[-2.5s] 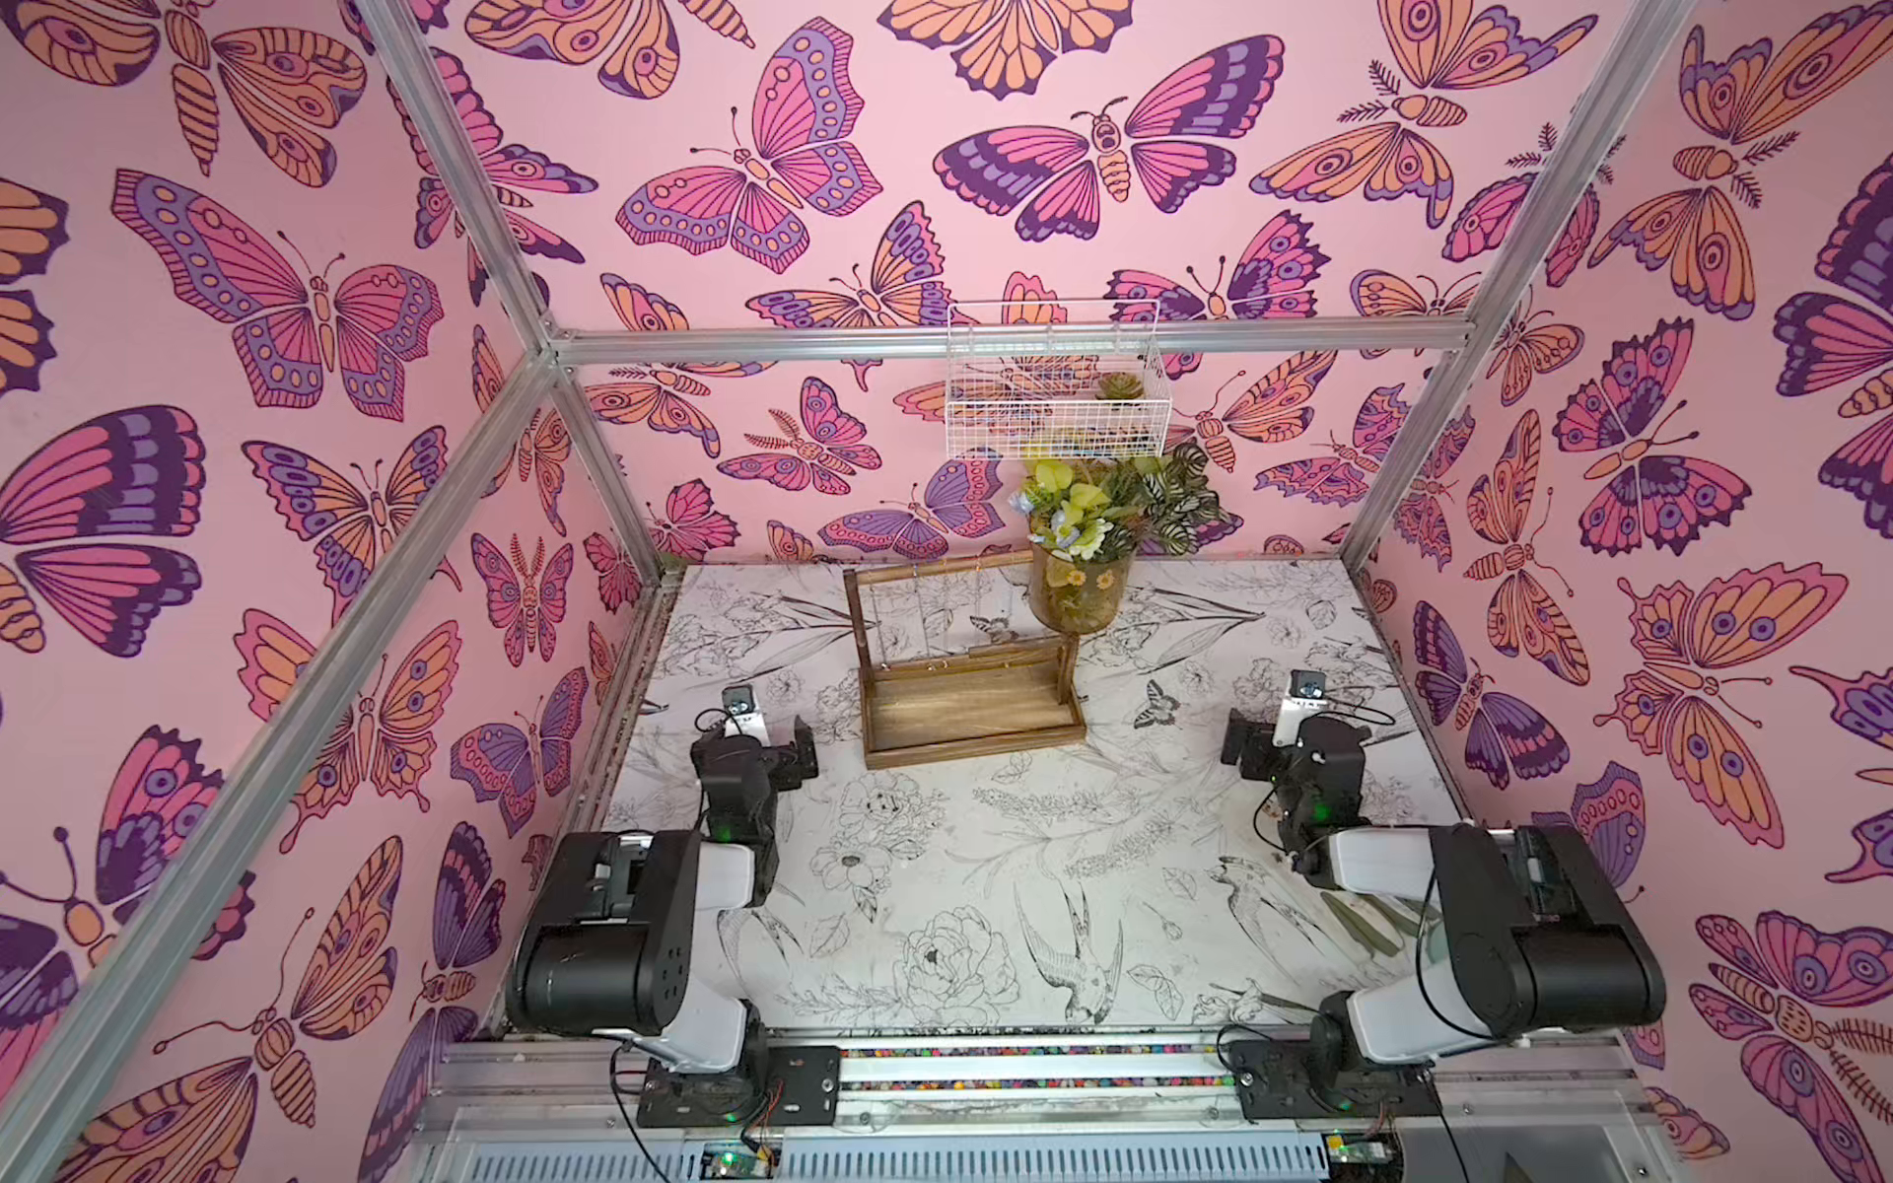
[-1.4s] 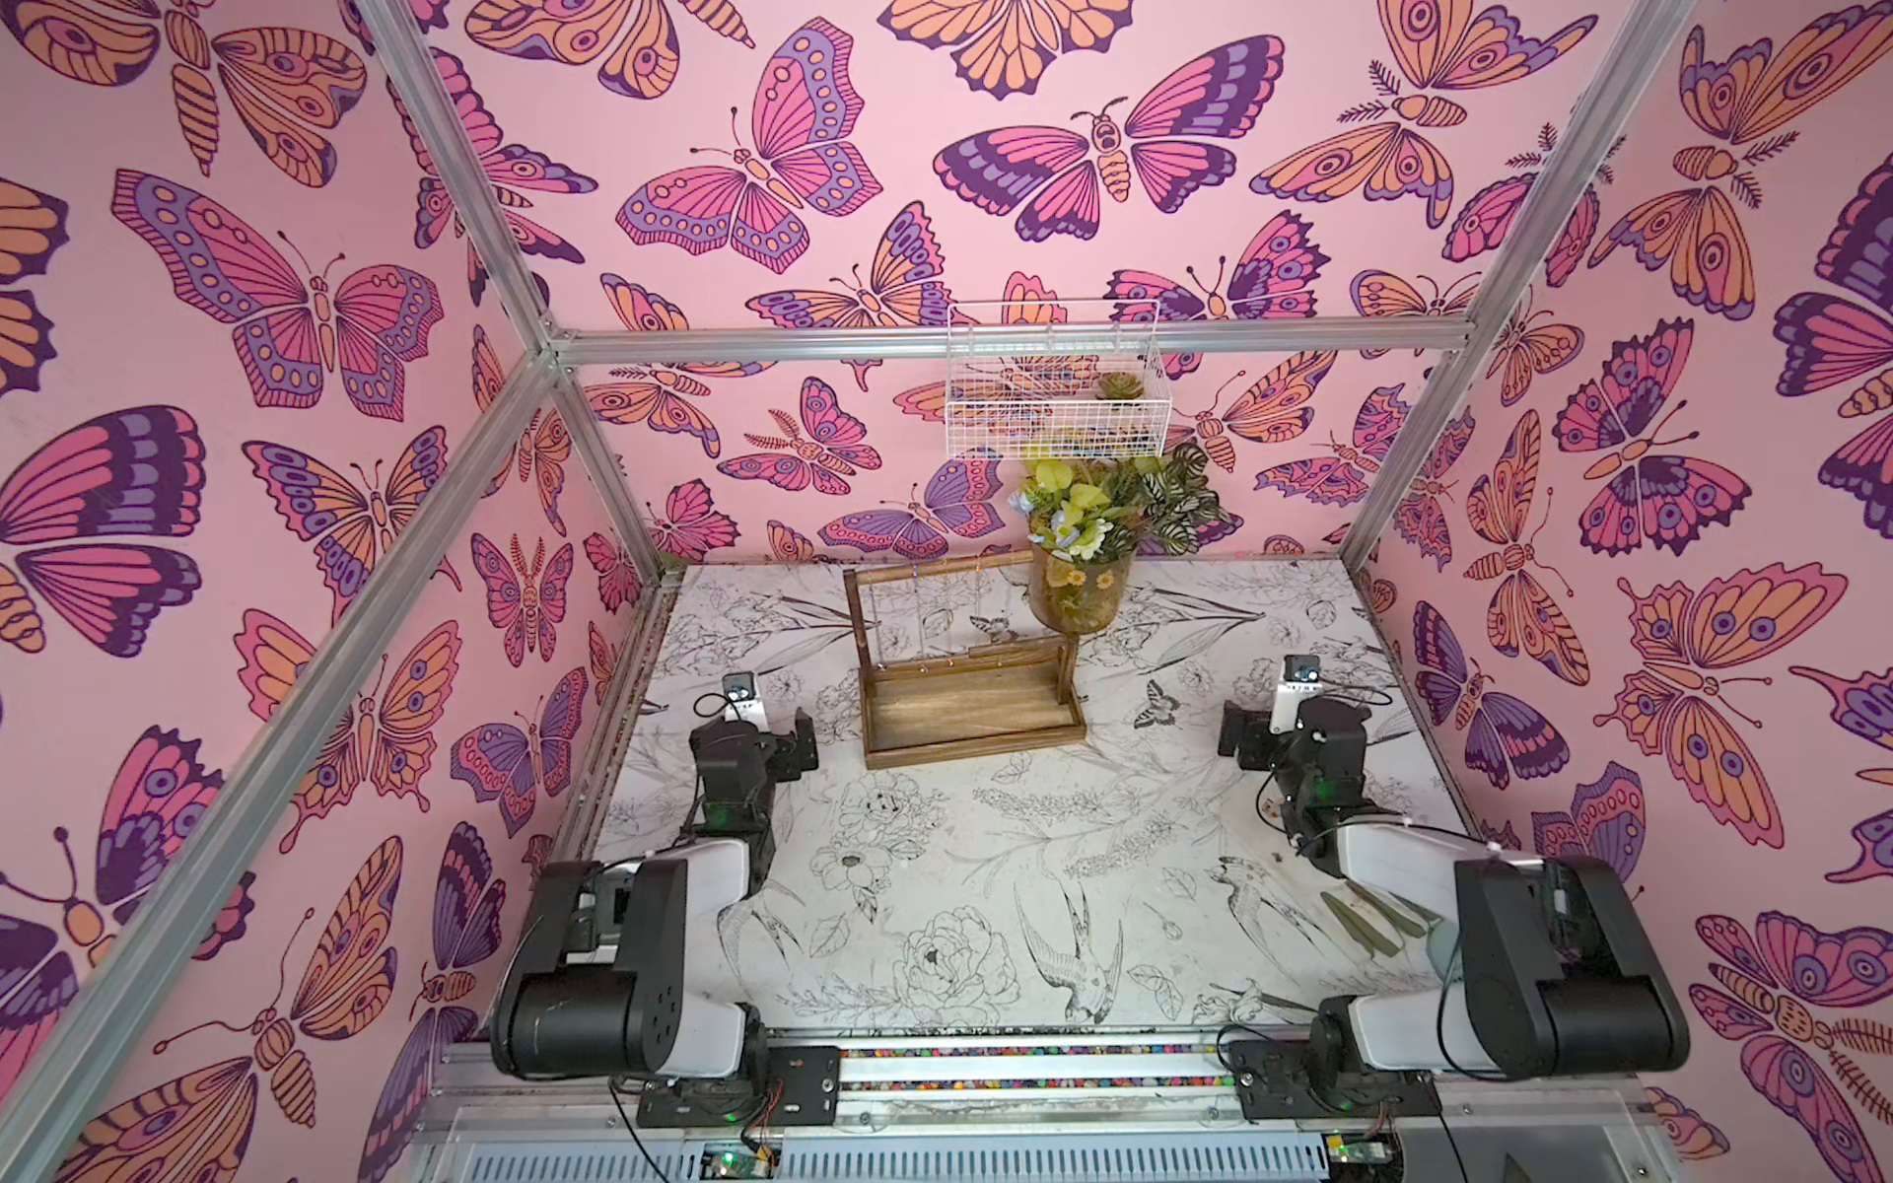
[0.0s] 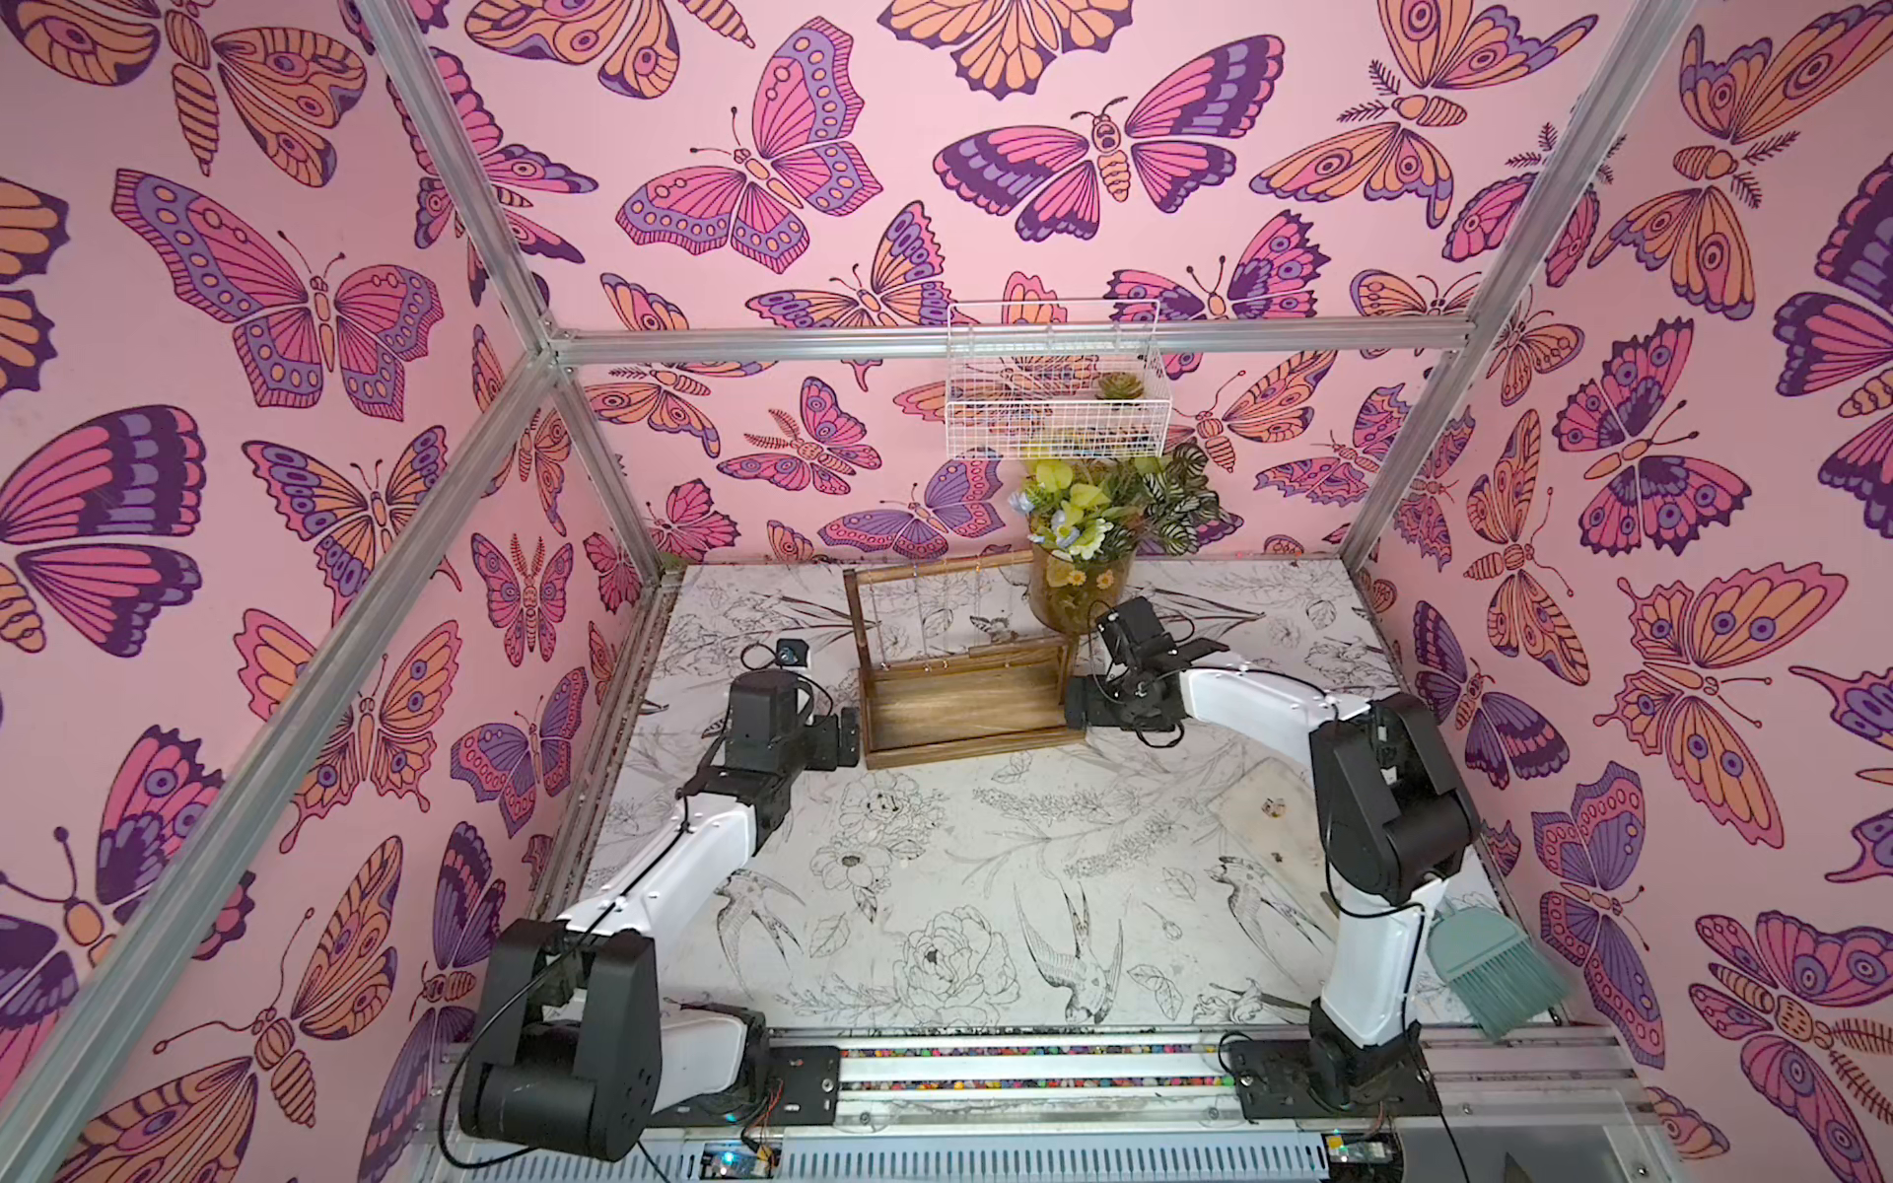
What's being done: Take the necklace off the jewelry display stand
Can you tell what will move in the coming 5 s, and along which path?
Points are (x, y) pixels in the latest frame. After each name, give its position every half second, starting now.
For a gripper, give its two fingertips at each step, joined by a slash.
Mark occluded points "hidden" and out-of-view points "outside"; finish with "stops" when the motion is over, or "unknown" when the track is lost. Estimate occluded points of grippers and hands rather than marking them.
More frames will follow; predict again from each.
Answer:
robot's right gripper: (1066, 713)/(1130, 716) (1072, 719)/(1137, 723) (1082, 723)/(1147, 731) (1093, 731)/(1160, 741) (1098, 736)/(1165, 746) (1097, 731)/(1165, 739) (1077, 685)/(1141, 678) (1053, 641)/(1091, 636) (1042, 599)/(1078, 593) (1031, 592)/(1066, 587) (1043, 582)/(1055, 581)

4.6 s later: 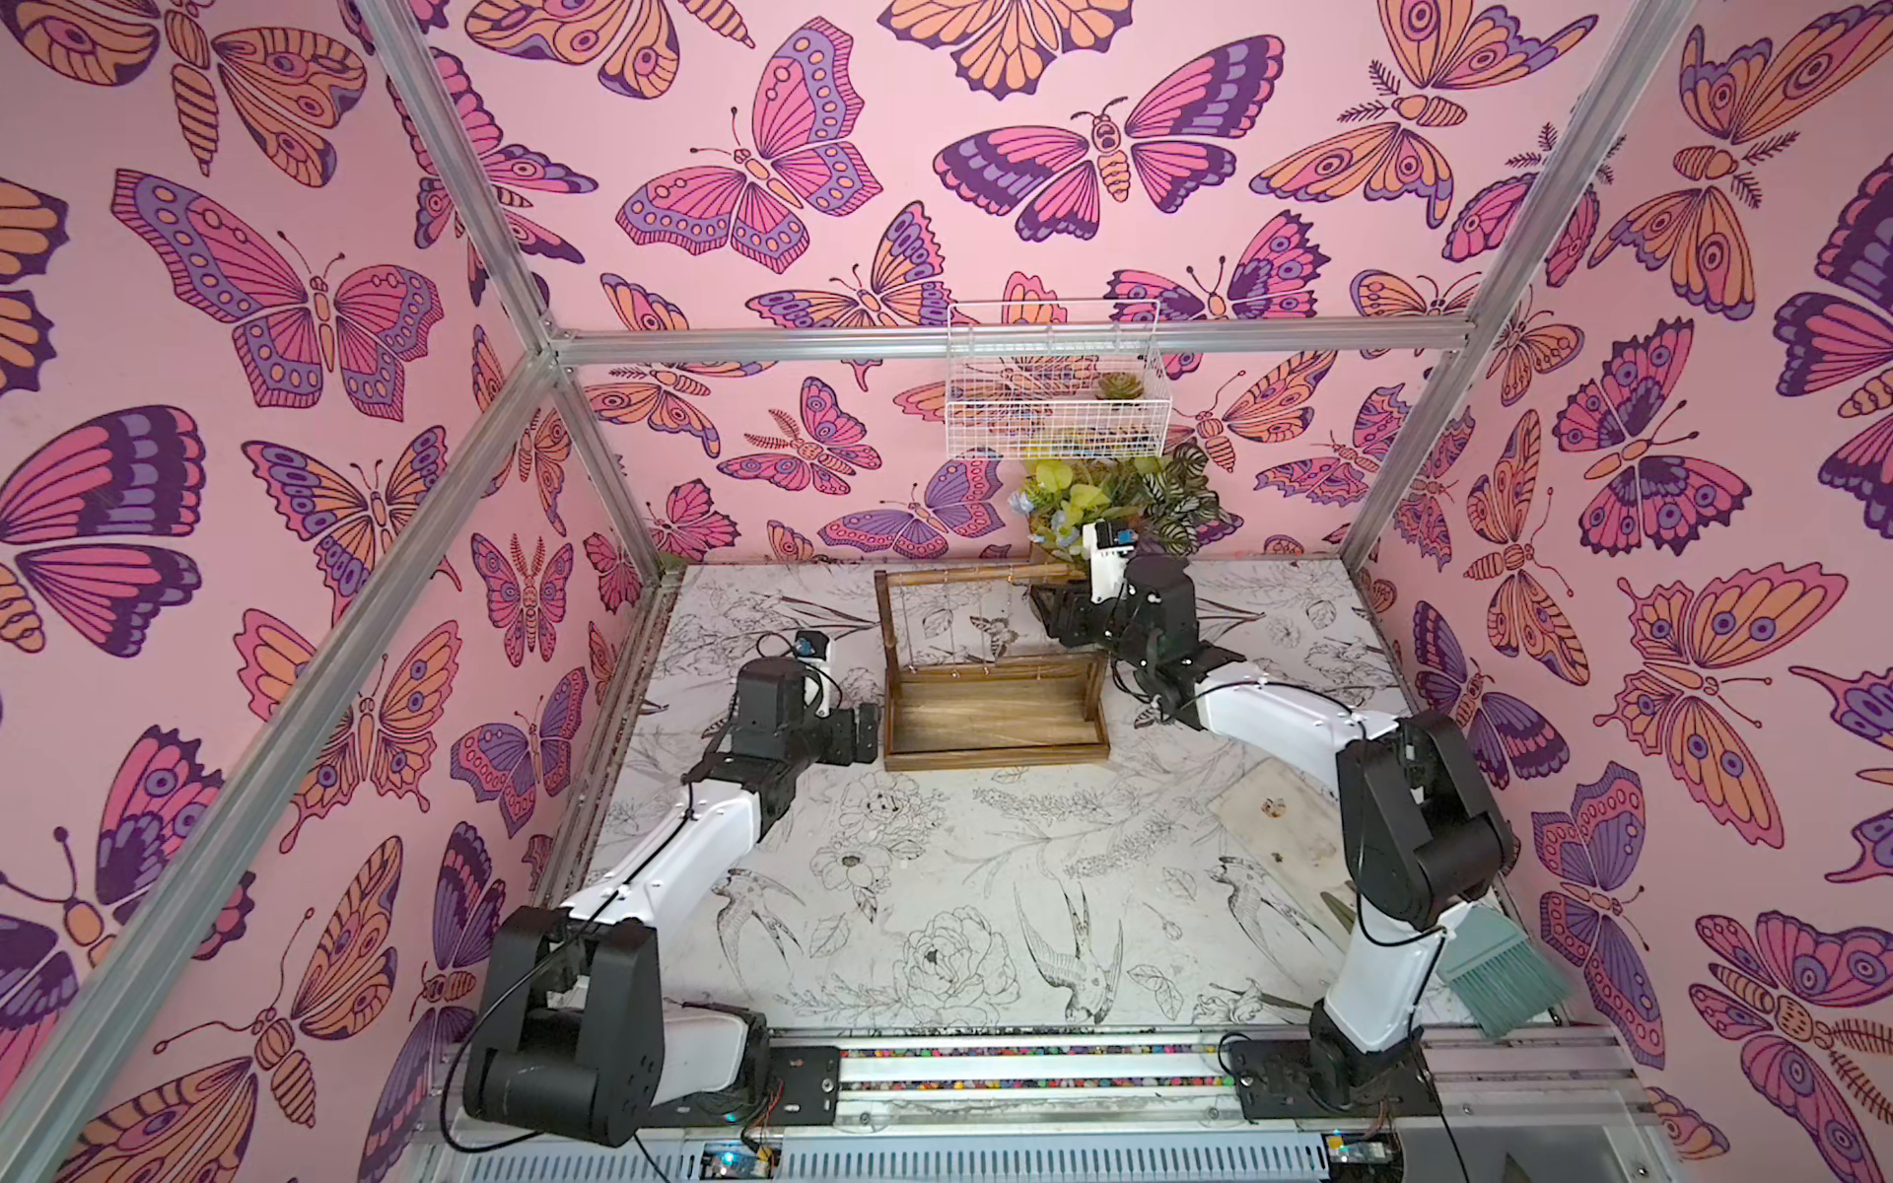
thin silver necklace: (1035, 627) (1038, 627) (1044, 627) (1059, 618) (1076, 614) (1093, 610) (1100, 593) (1099, 584) (1072, 605) (1049, 631) (1044, 636)
robot's left gripper: (809, 707)/(879, 714) (810, 707)/(879, 715) (809, 707)/(879, 715) (809, 707)/(879, 715) (809, 708)/(879, 715) (812, 706)/(882, 713) (829, 708)/(897, 718) (858, 694)/(924, 709) (907, 696)/(961, 724) (959, 697)/(1001, 744) (984, 667)/(1027, 719)
robot's right gripper: (1032, 589)/(1065, 585) (1044, 581)/(1053, 580) (1051, 584)/(1053, 583) (1062, 573)/(1063, 573) (1082, 568)/(1083, 568) (1099, 560)/(1100, 560) (1104, 525)/(1106, 525) (1112, 492)/(1114, 491) (1075, 528)/(1077, 527) (1047, 562)/(1049, 561) (1041, 571)/(1043, 570)

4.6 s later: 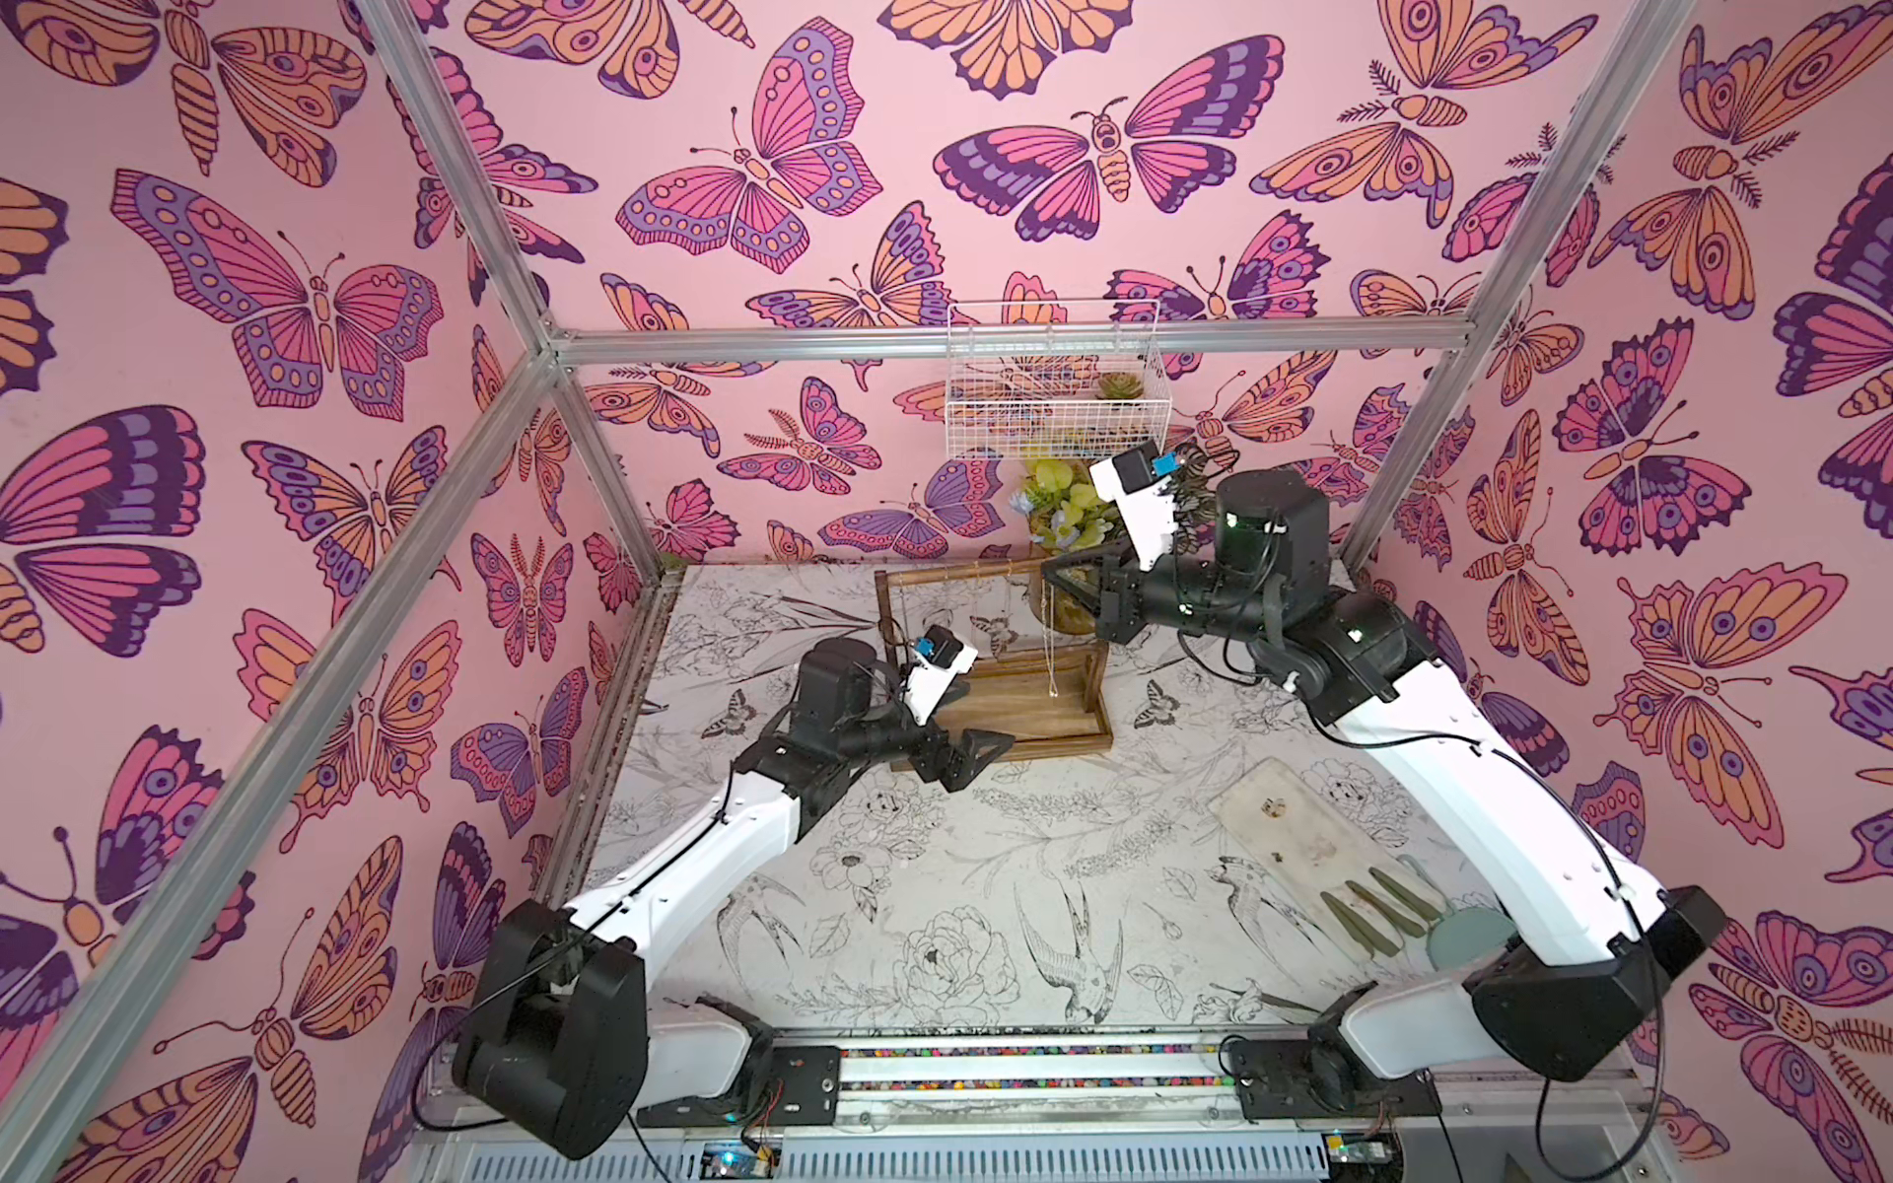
thin silver necklace: (1050, 636) (1042, 636) (1035, 632) (1040, 625) (1043, 621) (1044, 617) (1043, 615) (1032, 630) (993, 694) (949, 754) (916, 799)
robot's left gripper: (970, 691)/(1012, 741) (991, 663)/(1031, 714) (1019, 637)/(1054, 690) (1043, 660)/(1062, 691) (1049, 669)/(1062, 691) (1052, 681)/(1057, 689) (1052, 687)/(1054, 691) (1042, 699)/(1043, 700) (995, 757)/(996, 758) (953, 831)/(954, 831) (920, 875)/(922, 876)
robot's right gripper: (1042, 569)/(1043, 568) (1038, 572)/(1039, 571) (1039, 559)/(1040, 558) (1040, 556)/(1041, 555) (1041, 551)/(1042, 551) (1044, 546)/(1045, 545) (1045, 545)/(1046, 544) (1035, 558)/(1037, 557) (986, 631)/(987, 630) (933, 686)/(934, 685) (911, 727)/(912, 727)

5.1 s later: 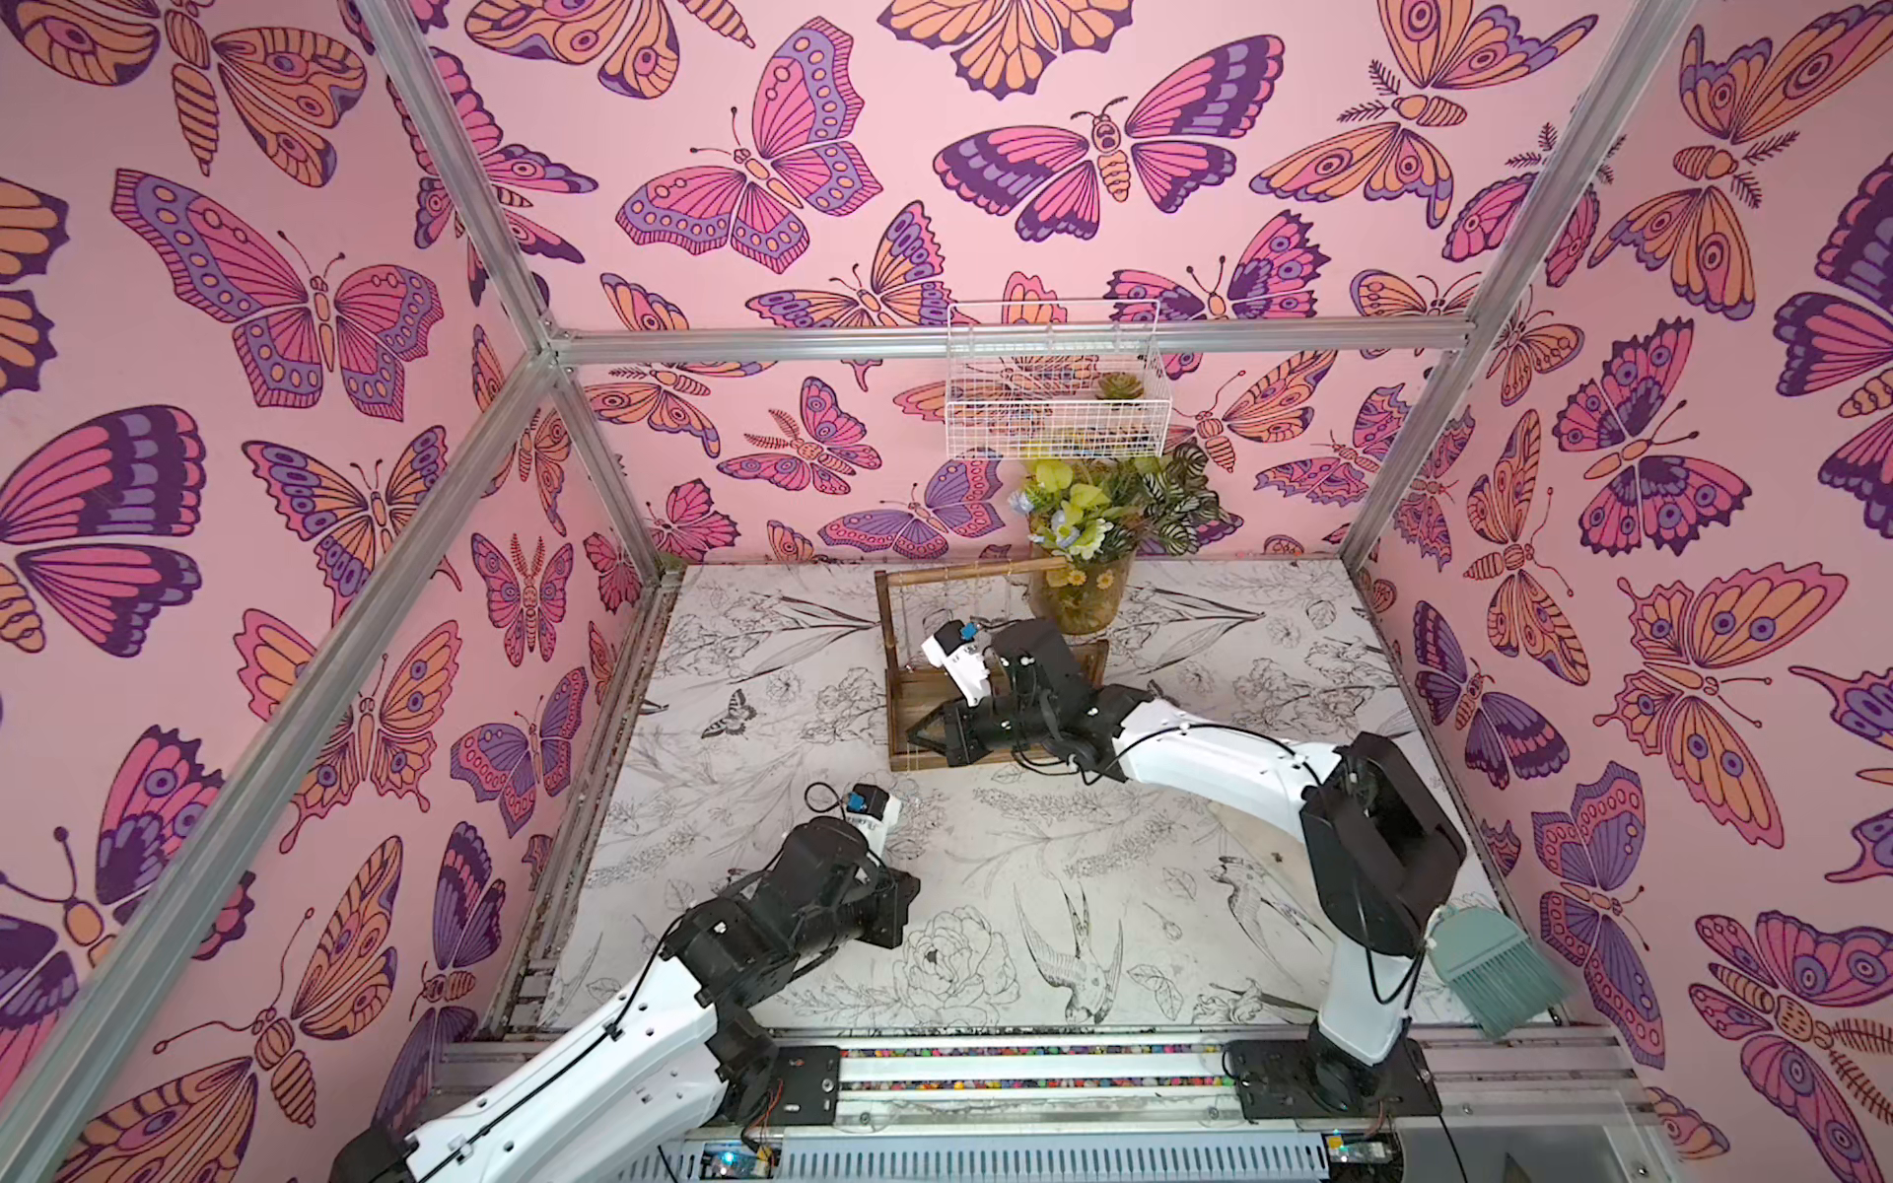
thin silver necklace: (911, 807) (902, 840) (896, 858) (896, 865) stops
robot's left gripper: (915, 884)/(917, 884) (904, 909)/(906, 910) (892, 937)/(894, 937) (888, 944)/(890, 944) (887, 944)/(889, 945) (889, 946)/(891, 946) (893, 938)/(896, 938) (877, 944)/(903, 944) (862, 936)/(912, 936) (853, 866)/(921, 866) (839, 761)/(912, 760)
robot's right gripper: (907, 737)/(908, 737) (902, 776)/(903, 775) (901, 787)/(902, 786) (896, 794)/(897, 793) (896, 804)/(898, 804) (897, 806)/(900, 805) (889, 808)/(901, 803) (884, 806)/(905, 798) (883, 806)/(922, 791) (911, 754)/(963, 738) (1010, 656)/(1059, 651)

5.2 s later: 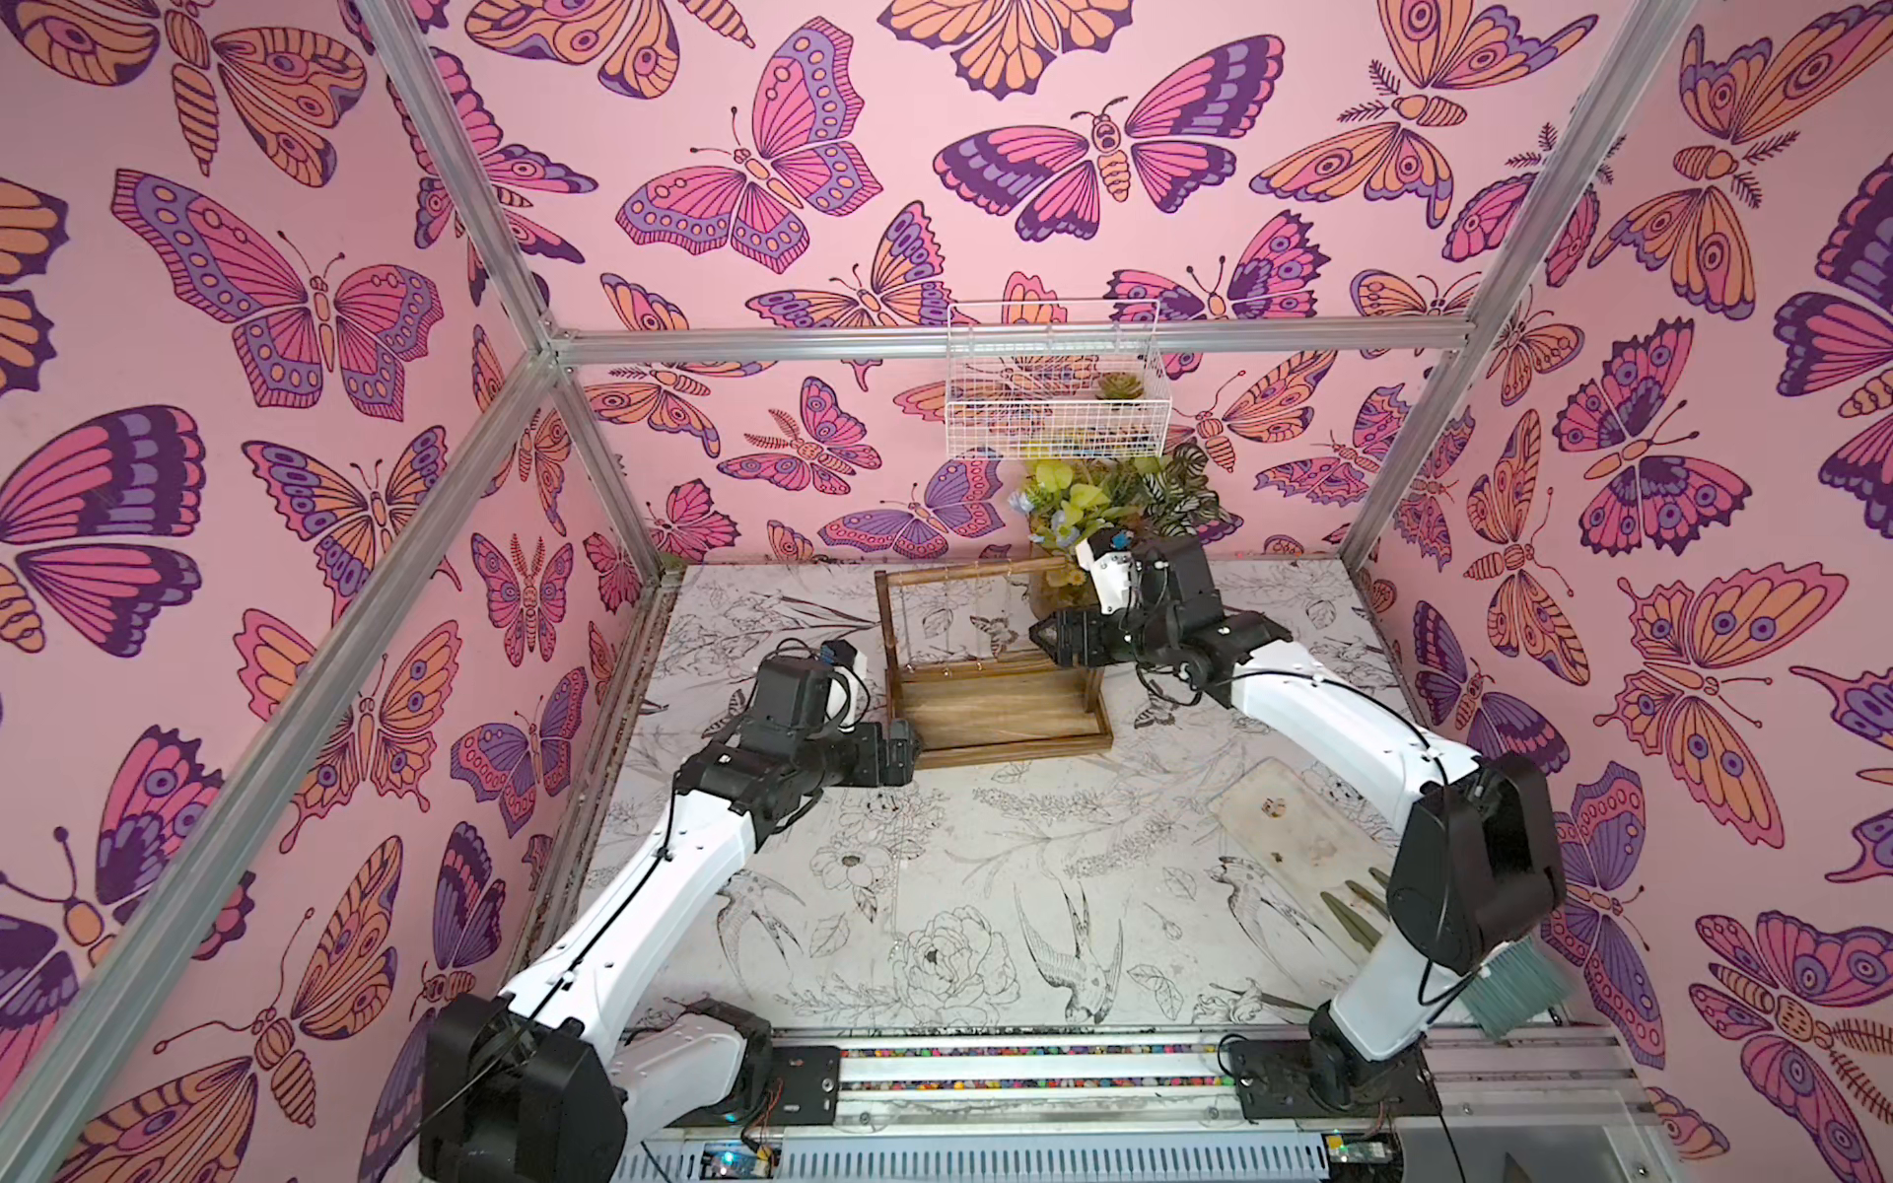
thin chain necklace: (1003, 621) (1003, 621) (1003, 621) (1003, 621) (1004, 621) (1010, 621) (1021, 621) (1045, 618) (1069, 614) (1078, 607) (1086, 591)
robot's right gripper: (1030, 633)/(1076, 628) (1009, 606)/(1043, 600) (993, 598)/(1021, 592) (998, 583)/(1017, 579) (1002, 584)/(1008, 583) (1011, 579)/(1014, 579) (1025, 578)/(1027, 577) (1050, 574)/(1053, 573) (1073, 563)/(1076, 562) (1084, 561)/(1086, 560) (1088, 535)/(1091, 534)

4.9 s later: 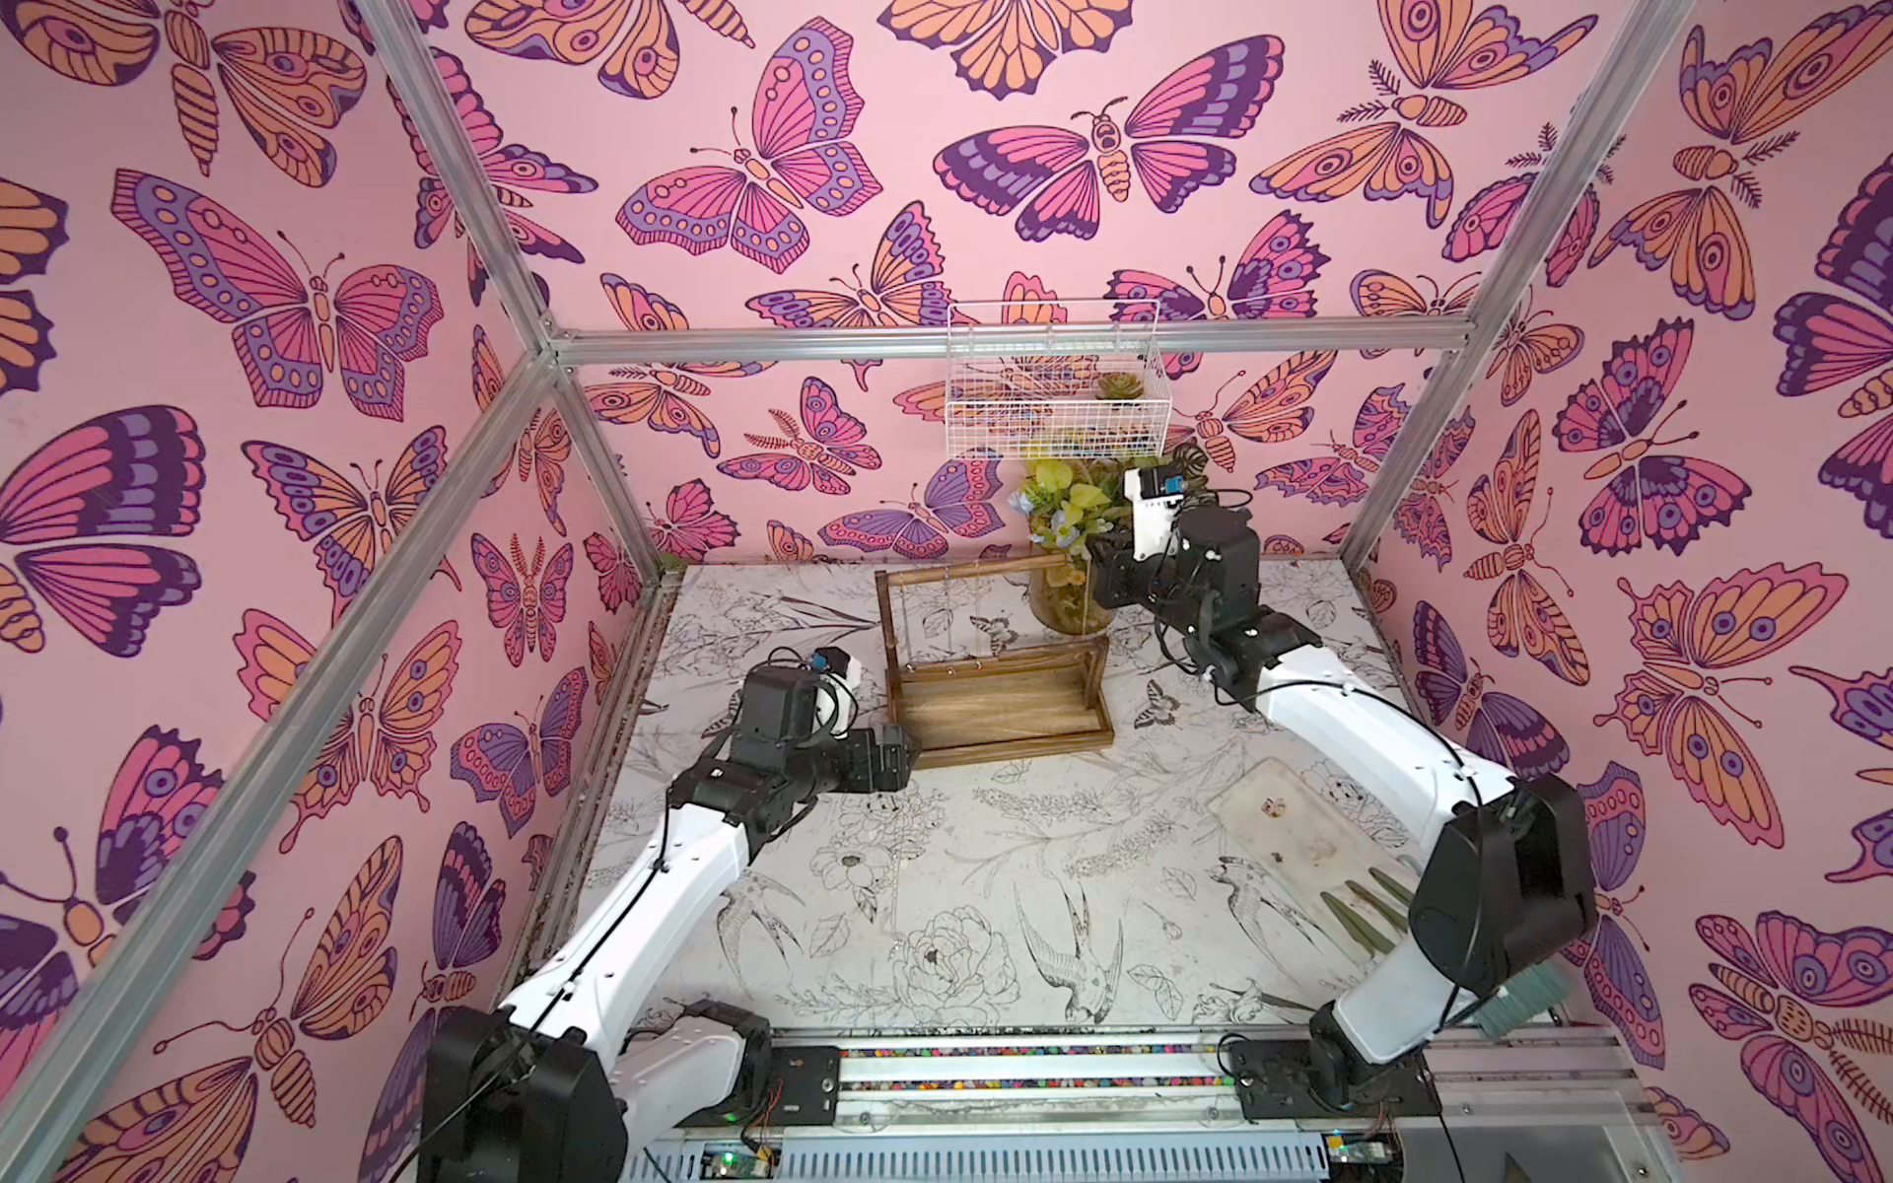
thin chain necklace: (1085, 594) (1088, 571) (1065, 565) (1029, 577) (1006, 591) (1004, 584) (1010, 576) (1015, 570) (1017, 569) (1017, 571) (1012, 586)
robot's left gripper: (852, 746)/(919, 746) (872, 736)/(938, 746) (922, 704)/(983, 730) (953, 670)/(1009, 702) (967, 646)/(1022, 684) (990, 621)/(1040, 662) (1014, 621)/(1040, 645) (1024, 626)/(1040, 641) (1030, 631)/(1034, 635) (1029, 637)/(1033, 641) (1020, 660)/(1023, 663)
robot's right gripper: (1088, 539)/(1090, 538) (1092, 504)/(1095, 503) (1071, 495)/(1074, 494) (1029, 509)/(1032, 508) (1005, 526)/(1007, 525) (1004, 520)/(1006, 519) (1008, 510)/(1009, 509) (1014, 506)/(1017, 505) (1015, 505)/(1018, 503) (1015, 507)/(1017, 506) (1007, 534)/(1009, 532)

